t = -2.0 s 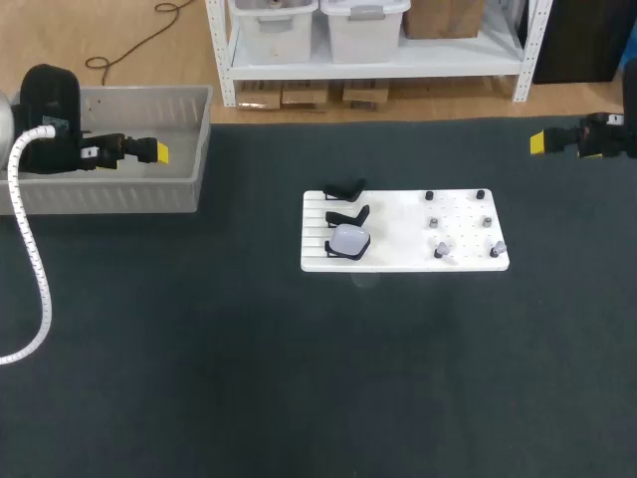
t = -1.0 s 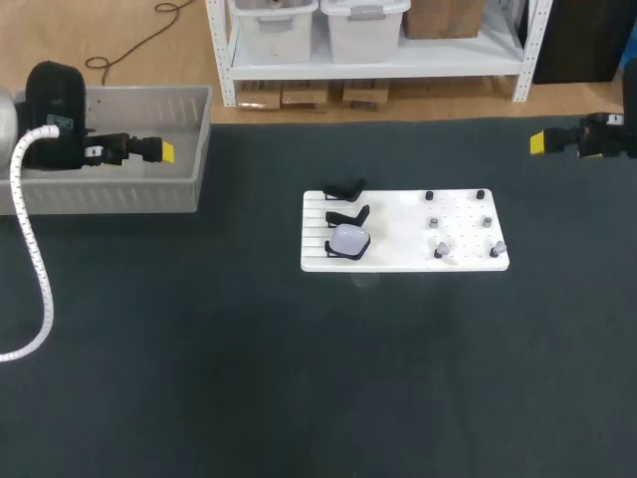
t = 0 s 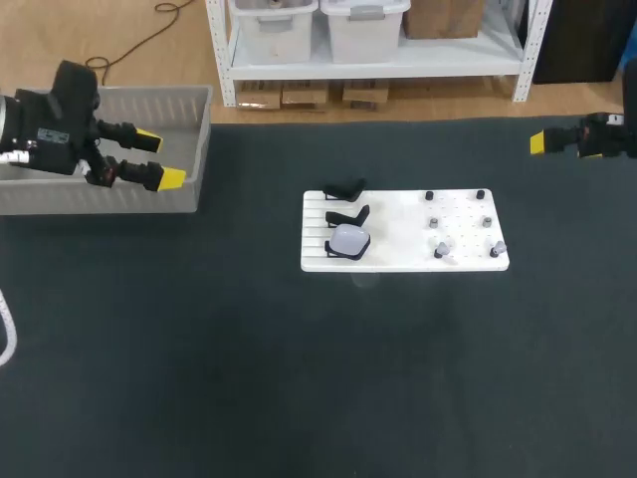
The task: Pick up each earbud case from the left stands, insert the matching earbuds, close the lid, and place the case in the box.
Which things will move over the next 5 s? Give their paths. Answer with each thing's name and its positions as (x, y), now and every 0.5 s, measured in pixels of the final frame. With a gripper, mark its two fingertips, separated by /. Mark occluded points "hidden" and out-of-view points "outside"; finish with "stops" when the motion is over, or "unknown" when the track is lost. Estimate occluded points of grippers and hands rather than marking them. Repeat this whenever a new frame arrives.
robot's left gripper: (159, 146)/(180, 178) (179, 152)/(187, 193) (185, 157)/(191, 197) (207, 152)/(203, 202) (234, 172)/(225, 220) (262, 195)/(250, 241) (278, 202)/(269, 248) (297, 211)/(291, 256) (311, 214)/(307, 255) (322, 218)/(319, 253) (331, 219)/(329, 250)

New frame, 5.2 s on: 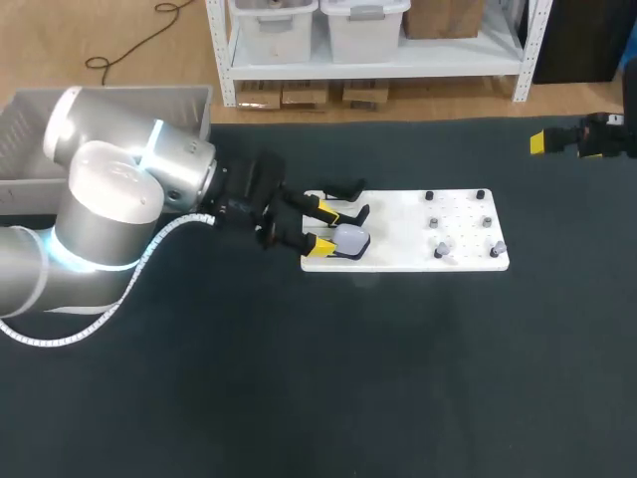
lavender earbud case: (349, 239) (349, 239) (349, 239) (349, 239) (349, 239) (349, 238) (349, 237) (348, 217) (347, 193) stops
robot's left gripper: (335, 220)/(333, 247) (339, 222)/(338, 246) (341, 225)/(340, 251) (343, 228)/(343, 251) (345, 231)/(345, 253) (346, 232)/(346, 252) (346, 237)/(346, 248) (348, 218)/(347, 230) (347, 188)/(346, 201) stops

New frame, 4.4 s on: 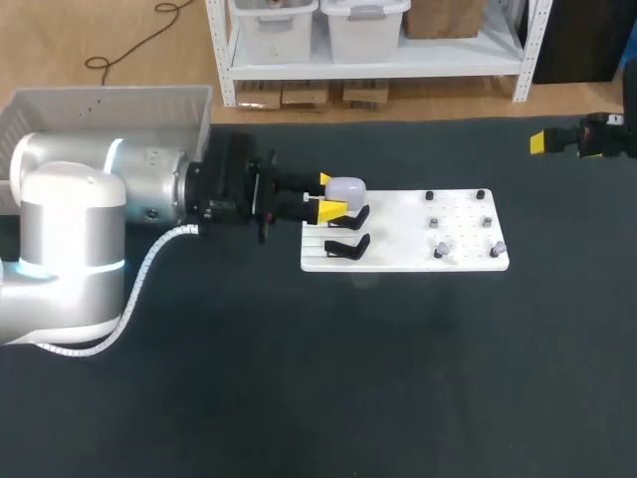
lavender earbud case: (345, 194) (349, 194) (353, 194) (357, 195) (361, 197) stops
robot's left gripper: (346, 192)/(345, 205) (346, 191)/(345, 205) (350, 186)/(350, 200) (360, 193)/(359, 207) (361, 192)/(361, 206) (364, 198)/(363, 211) stops
robot's right gripper: (534, 149)/(579, 152) (534, 149)/(579, 152) (492, 167)/(535, 162) (464, 200)/(505, 189) (429, 214)/(471, 201) (394, 227)/(437, 214) (377, 223)/(421, 213) (367, 216)/(411, 206) (368, 212)/(412, 204) (369, 196)/(414, 189) (406, 190)/(450, 174)

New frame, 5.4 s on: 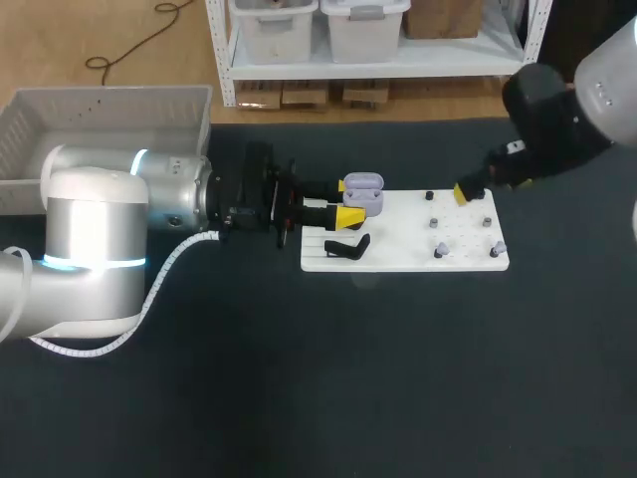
lavender earbud: (499, 248) hidden hidden hidden hidden hidden hidden hidden hidden (485, 202) (474, 198)
robot's right gripper: (459, 200)/(508, 184) (494, 245)/(536, 221) (501, 251)/(525, 234) (488, 260)/(520, 236) (495, 255)/(517, 239) (496, 255)/(514, 242) (497, 255)/(511, 246) (499, 254)/(507, 248) (497, 244)/(506, 238) (491, 218)/(502, 214) (457, 203)/(470, 198)

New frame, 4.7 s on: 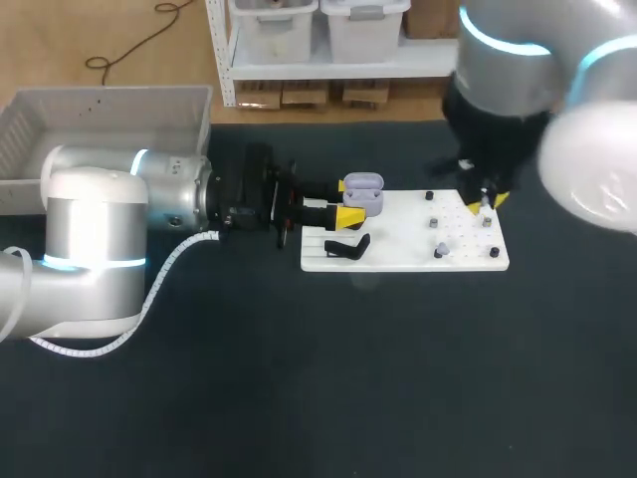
lavender earbud case: (363, 195) (364, 196) (367, 199) (374, 205) (379, 209) stops
lavender earbud: (485, 202) (466, 195) (448, 190) (429, 191) (420, 192) (418, 193) (405, 194) (393, 196) stops
robot's left gripper: (364, 198)/(363, 211) (364, 198)/(363, 211) (369, 206)/(368, 220) (373, 211)/(372, 225) (379, 211)/(379, 225) stops
robot's right gripper: (477, 209)/(490, 205) (455, 201)/(468, 196) (446, 194)/(460, 190) (422, 197)/(436, 196) (417, 196)/(431, 196) (414, 197)/(428, 198) (400, 199)/(413, 201) (389, 203)/(401, 206) stops

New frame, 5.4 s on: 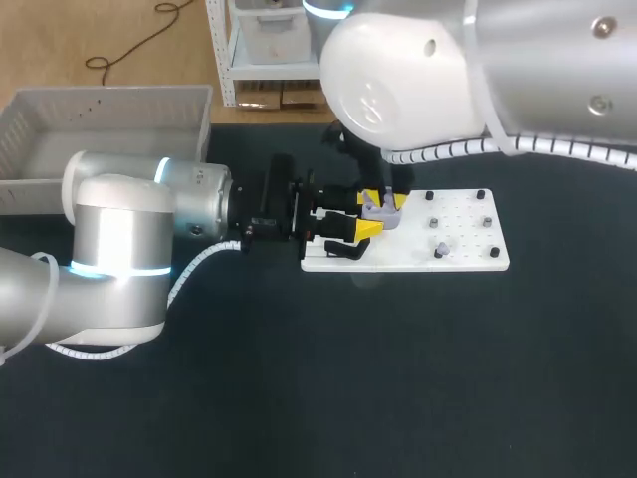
lavender earbud case: (381, 208) (381, 208) (381, 208) (380, 207) (379, 206) (366, 205) (352, 204) (348, 205) stops
lavender earbud: (389, 199) (390, 203) (391, 206) (390, 206) (389, 205) (376, 205) (362, 204) (357, 204) stops
robot's left gripper: (381, 210)/(381, 224) (382, 210)/(382, 224) (382, 210)/(381, 223) (382, 210)/(381, 223) (381, 210)/(381, 223) (360, 210)/(359, 223) (352, 204)/(350, 217) (346, 206)/(346, 220) stops
robot's right gripper: (387, 205)/(399, 207) (389, 208)/(401, 210) (362, 188)/(412, 197) (422, 203)/(458, 211) (442, 233)/(477, 237) (438, 237)/(470, 239) (437, 233)/(470, 236) (434, 231)/(467, 236) (441, 239)/(472, 246) (432, 246)/(462, 253) (434, 247)/(458, 254)

